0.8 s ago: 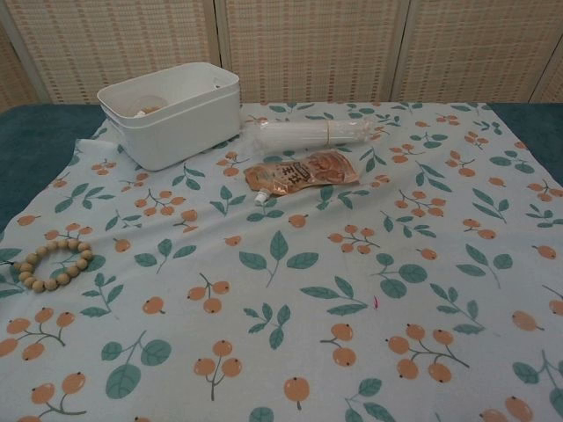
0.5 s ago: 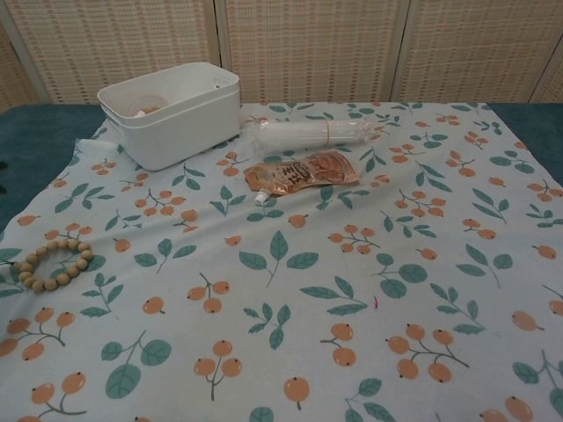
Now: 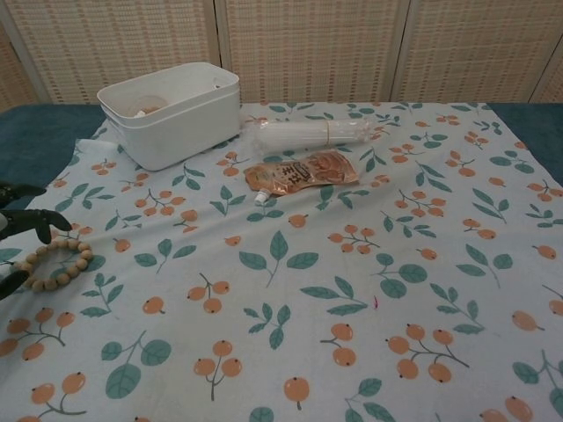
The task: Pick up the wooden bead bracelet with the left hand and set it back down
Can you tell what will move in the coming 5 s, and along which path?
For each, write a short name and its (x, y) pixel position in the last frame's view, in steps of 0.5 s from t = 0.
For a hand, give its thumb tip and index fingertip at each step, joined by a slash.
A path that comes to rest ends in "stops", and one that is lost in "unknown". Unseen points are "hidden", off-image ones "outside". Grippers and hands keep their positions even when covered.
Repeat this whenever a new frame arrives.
wooden bead bracelet: (55, 265) (55, 265) (50, 273) (45, 275) (42, 276) (31, 270) (23, 246) (37, 175) (12, 140) (4, 138) (3, 142)
left robot hand: (26, 274)/(47, 242) (36, 297)/(52, 266) (29, 300)/(39, 275) (19, 301)/(26, 279) (18, 302)/(23, 283) (8, 283)/(18, 273) (5, 241)/(16, 234) (6, 156)/(11, 151) (3, 123)/(17, 127) (12, 116)/(13, 122) (8, 118)/(9, 124)

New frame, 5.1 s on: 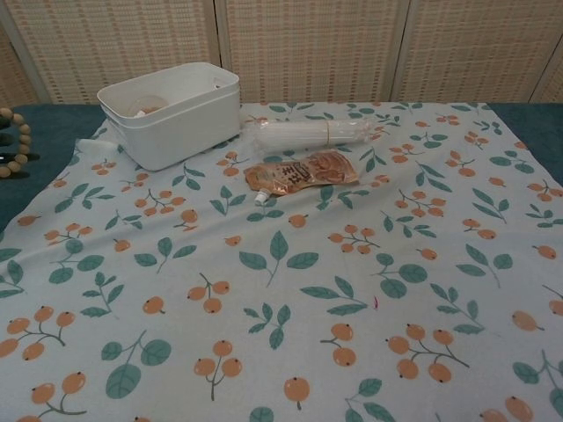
wooden bead bracelet: (3, 142) (10, 142) (18, 146) (16, 147) (13, 148) (15, 149) (14, 147) (14, 147) (33, 171) (95, 240) (97, 243)
left robot hand: (6, 120)/(8, 125) (11, 119)/(13, 124) (7, 128)/(26, 126) (5, 127)/(22, 127) (7, 125)/(16, 129) (4, 129)/(17, 131) (22, 129)/(21, 131) (60, 134)/(34, 128) (43, 165)/(71, 157) (43, 225)/(84, 231) outside

